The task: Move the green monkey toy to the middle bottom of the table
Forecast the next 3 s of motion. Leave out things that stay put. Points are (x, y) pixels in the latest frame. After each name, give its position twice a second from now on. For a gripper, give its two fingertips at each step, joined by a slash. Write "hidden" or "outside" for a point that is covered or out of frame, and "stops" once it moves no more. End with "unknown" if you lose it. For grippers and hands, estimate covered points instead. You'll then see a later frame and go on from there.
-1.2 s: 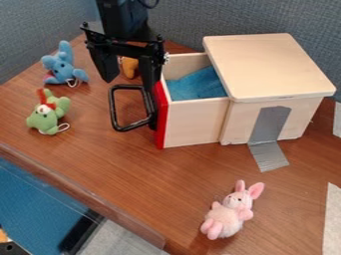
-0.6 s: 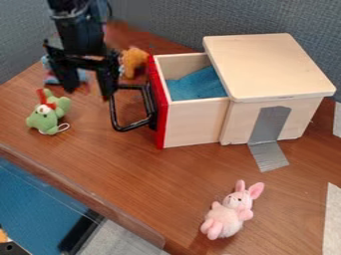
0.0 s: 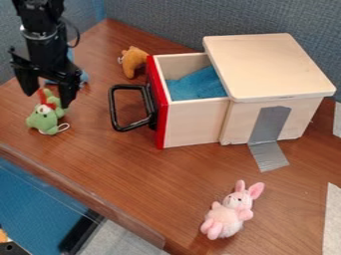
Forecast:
green plush toy: (48, 112) (52, 111) (56, 103) (76, 94) (118, 134) (136, 172) (140, 176)
black robot gripper: (30, 94)/(66, 106) (31, 104)/(63, 118) (41, 104)/(67, 116) (62, 95)/(88, 107) (104, 137)/(129, 148) (122, 175)/(146, 186) (125, 162)/(166, 178)

